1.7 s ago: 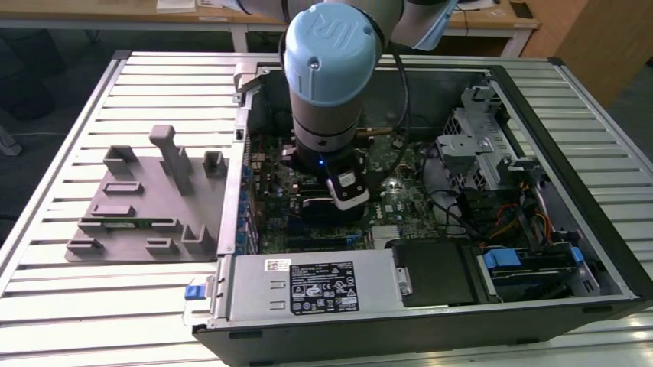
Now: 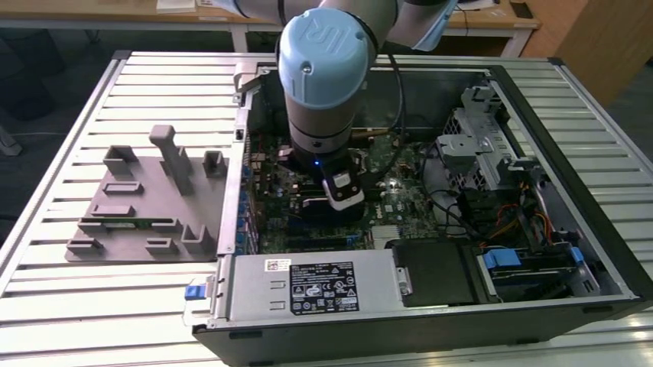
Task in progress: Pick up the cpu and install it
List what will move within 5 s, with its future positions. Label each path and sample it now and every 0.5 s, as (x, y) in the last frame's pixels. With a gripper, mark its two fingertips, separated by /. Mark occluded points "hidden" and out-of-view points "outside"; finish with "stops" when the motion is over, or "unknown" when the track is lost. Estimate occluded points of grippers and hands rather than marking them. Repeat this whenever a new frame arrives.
gripper: (317, 183)/(317, 183) (318, 180)/(317, 179) (319, 176)/(318, 176) (319, 178)/(319, 178) (321, 179)/(321, 179) (326, 176)/(325, 176) (329, 170)/(328, 170) (335, 169)/(335, 169) (339, 170)/(339, 170) stops

